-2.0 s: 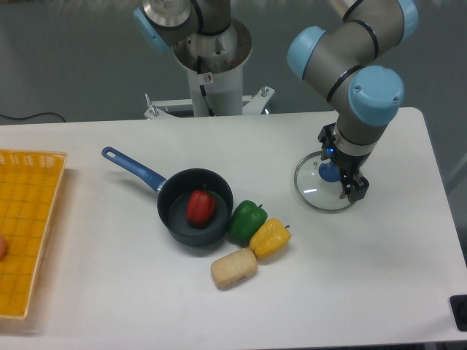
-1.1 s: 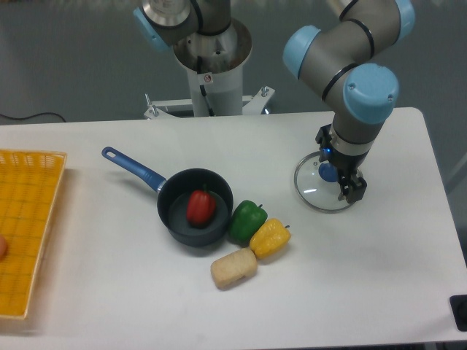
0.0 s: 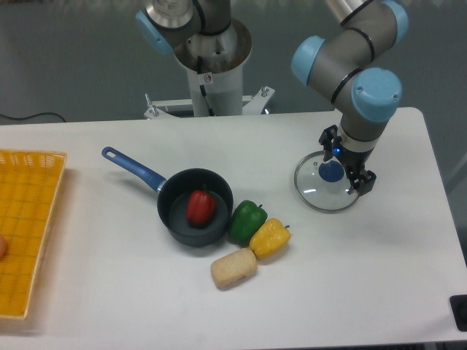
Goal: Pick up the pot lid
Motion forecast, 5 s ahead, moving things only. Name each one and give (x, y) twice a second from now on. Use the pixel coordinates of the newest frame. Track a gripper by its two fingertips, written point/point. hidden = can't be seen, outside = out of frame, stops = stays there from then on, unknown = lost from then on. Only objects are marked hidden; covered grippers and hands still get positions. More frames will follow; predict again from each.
gripper: (351, 191)/(328, 160) (357, 174)/(333, 146) (364, 161)/(332, 141) (356, 165)/(320, 155) (353, 174)/(317, 167) (347, 176)/(311, 170) (350, 174)/(314, 169) (351, 177)/(315, 172) stops

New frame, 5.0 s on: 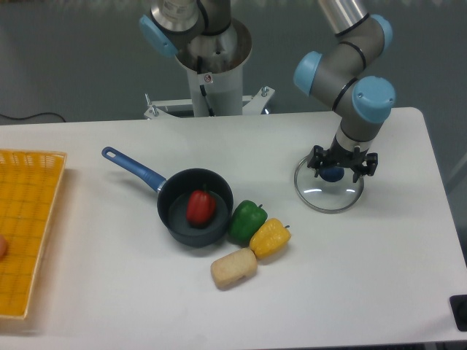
glass pot lid with blue knob: (329, 182) (329, 182) (329, 182) (329, 182) (330, 182) (332, 181) (334, 180) (334, 176) (324, 171) (322, 169) (320, 168)
gripper: (352, 180)/(317, 175) (349, 179)/(314, 175) (349, 178)/(314, 174) (346, 179)/(315, 174) (345, 179)/(317, 175) (344, 178)/(319, 175) (346, 178)/(322, 175) (349, 175)/(324, 172) (336, 169)/(311, 165) (335, 166)/(309, 161) (333, 167)/(307, 162)

